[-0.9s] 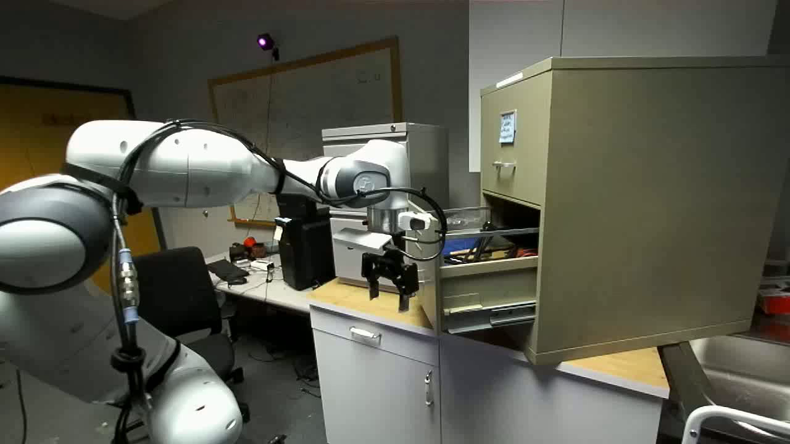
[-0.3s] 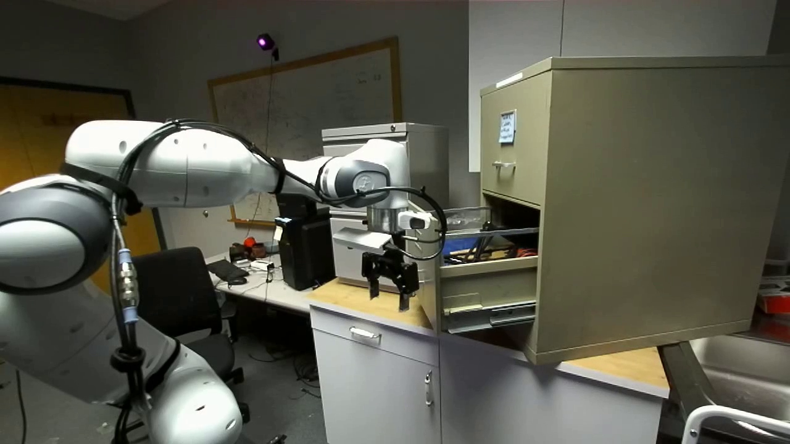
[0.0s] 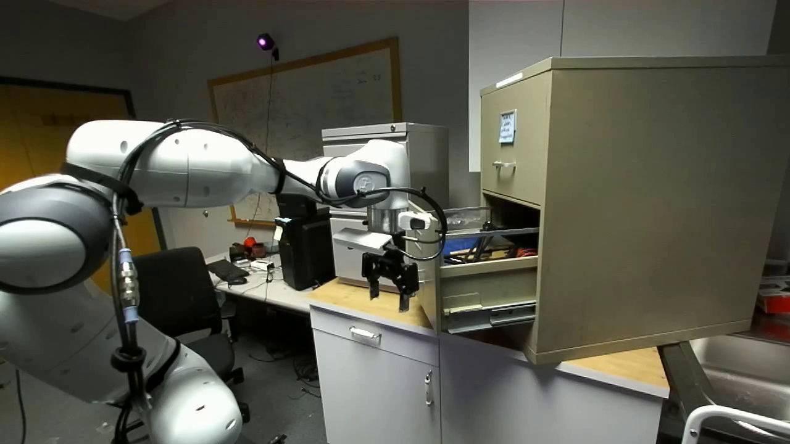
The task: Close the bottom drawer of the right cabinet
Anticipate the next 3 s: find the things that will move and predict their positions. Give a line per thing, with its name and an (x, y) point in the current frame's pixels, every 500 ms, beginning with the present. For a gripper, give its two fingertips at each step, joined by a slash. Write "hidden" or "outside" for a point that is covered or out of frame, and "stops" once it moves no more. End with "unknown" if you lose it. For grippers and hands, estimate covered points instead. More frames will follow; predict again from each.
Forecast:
beige metal file drawer: (479, 266) (479, 266) (479, 266) (485, 265) (495, 262) (506, 257) (511, 254)
black two-finger gripper: (374, 297)/(404, 311) (384, 282)/(413, 292) (400, 261)/(420, 263) (426, 247)/(439, 251) (460, 238)/(468, 244) (495, 240)/(504, 247) (511, 241)/(521, 247)

